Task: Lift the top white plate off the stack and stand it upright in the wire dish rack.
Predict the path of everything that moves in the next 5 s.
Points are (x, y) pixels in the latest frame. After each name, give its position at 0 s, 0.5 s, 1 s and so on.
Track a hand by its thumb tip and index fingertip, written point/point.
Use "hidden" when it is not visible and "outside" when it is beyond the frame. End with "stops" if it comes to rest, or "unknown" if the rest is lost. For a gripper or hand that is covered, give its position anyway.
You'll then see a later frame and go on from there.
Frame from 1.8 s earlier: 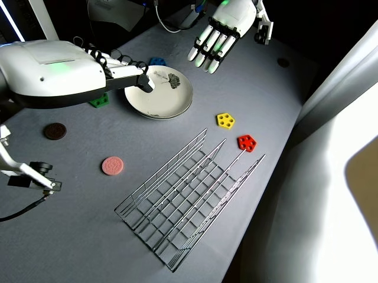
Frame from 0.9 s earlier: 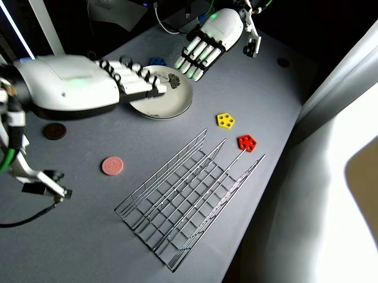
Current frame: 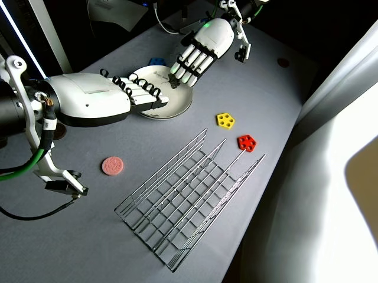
white plate with flower print: (159, 91) (159, 91) (159, 91) (159, 92) (159, 93) (157, 93) (148, 98) (142, 101) (139, 103) (141, 102) (143, 100)
left robot hand: (117, 107)/(156, 90) (123, 111)/(162, 90) (129, 109)/(165, 87) (132, 114)/(169, 93) (133, 117)/(174, 96) (132, 119)/(176, 97) (130, 122)/(176, 98) (126, 125)/(169, 98) (125, 128)/(163, 98) (132, 125)/(160, 99) (140, 121)/(159, 97)
right robot hand: (181, 45)/(171, 73) (179, 48)/(169, 74) (178, 48)/(168, 75) (176, 49)/(165, 74) (171, 51)/(159, 73) (164, 54)/(155, 77) (153, 62)/(152, 80) (150, 64)/(149, 83) (149, 66)/(148, 85) (149, 66)/(148, 86) (151, 67)/(152, 88)

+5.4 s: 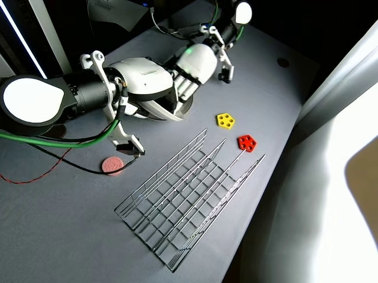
white plate with flower print: (148, 97) (156, 96) (171, 95) (187, 94) (206, 93) (228, 86) (251, 93) (273, 103) (296, 81) (298, 95) (300, 110)
left robot hand: (146, 114)/(164, 91) (153, 112)/(171, 89) (167, 108)/(185, 86) (182, 104)/(200, 83) (200, 105)/(219, 82) (218, 100)/(241, 73) (235, 107)/(265, 77) (253, 115)/(291, 85) (276, 89)/(322, 60) (274, 96)/(326, 72) (272, 103)/(330, 85)
right robot hand: (161, 68)/(164, 96) (195, 69)/(197, 102) (203, 67)/(208, 100) (207, 63)/(217, 96) (213, 63)/(224, 99) (216, 64)/(228, 100) (215, 64)/(229, 99) (214, 64)/(229, 99) (214, 65)/(229, 98) stops

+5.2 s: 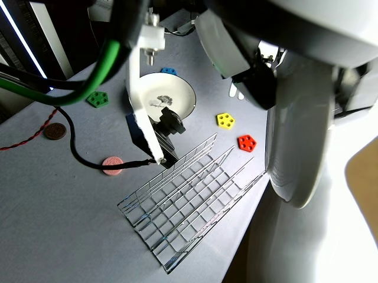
white plate with flower print: (300, 114) (316, 102) (320, 94) (312, 89) (289, 64) (253, 62) (215, 98) (200, 125) (191, 139) (181, 153) (172, 157)
left robot hand: (271, 105)/(331, 88) (279, 96)/(344, 68) (280, 84)/(352, 52) (272, 81)/(345, 47) (254, 52)/(319, 38) (227, 48)/(281, 55) (196, 76)/(235, 101) (185, 93)/(220, 123) (179, 104)/(220, 128) (172, 114)/(220, 134) (165, 118)/(216, 133)

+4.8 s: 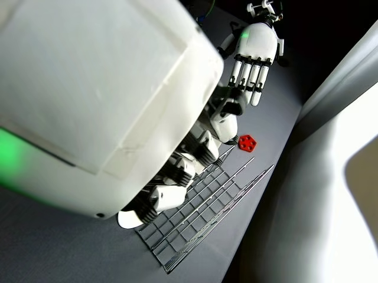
white plate with flower print: (175, 162) (169, 154) (168, 165) (161, 174) (155, 184) (156, 190) (163, 194) (171, 195) (179, 189) (177, 190) (176, 193)
left robot hand: (168, 121)/(220, 137) (160, 117)/(210, 132) (151, 127)/(204, 150) (138, 138)/(192, 166) (125, 150)/(181, 181) (127, 157)/(182, 189) (138, 162)/(192, 191) (150, 165)/(202, 192) (161, 160)/(209, 185) (164, 163)/(206, 187) (165, 165)/(205, 189)
right robot hand: (210, 68)/(228, 100) (210, 68)/(228, 100) (210, 68)/(227, 101) (210, 69)/(227, 101) (211, 69)/(227, 101) (211, 69)/(227, 101) (211, 69)/(227, 101) (211, 69)/(227, 101) (211, 71)/(226, 103) (210, 73)/(224, 104) (208, 74)/(221, 106)

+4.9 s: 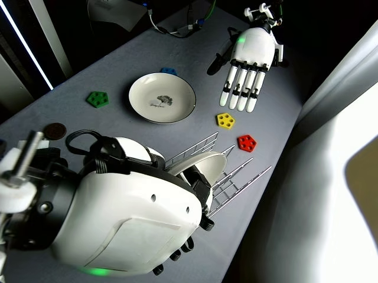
white plate with flower print: (176, 192) (175, 194) (171, 200) (174, 210) stops
left robot hand: (165, 165)/(206, 189) (164, 166)/(204, 191) (165, 173)/(193, 200) (170, 145)/(213, 198) (178, 146)/(229, 206) (185, 137)/(244, 199) (185, 97)/(262, 160) (163, 69)/(241, 128) (129, 72)/(208, 129) (104, 68)/(184, 128) (88, 61)/(164, 117)
right robot hand: (209, 74)/(222, 106) (206, 75)/(219, 108) (205, 77)/(217, 109) (205, 77)/(218, 109) (206, 77)/(220, 109) (206, 78)/(220, 111) (205, 81)/(227, 116) (210, 83)/(243, 117) (209, 80)/(243, 114) (192, 73)/(215, 109) (176, 68)/(191, 104)

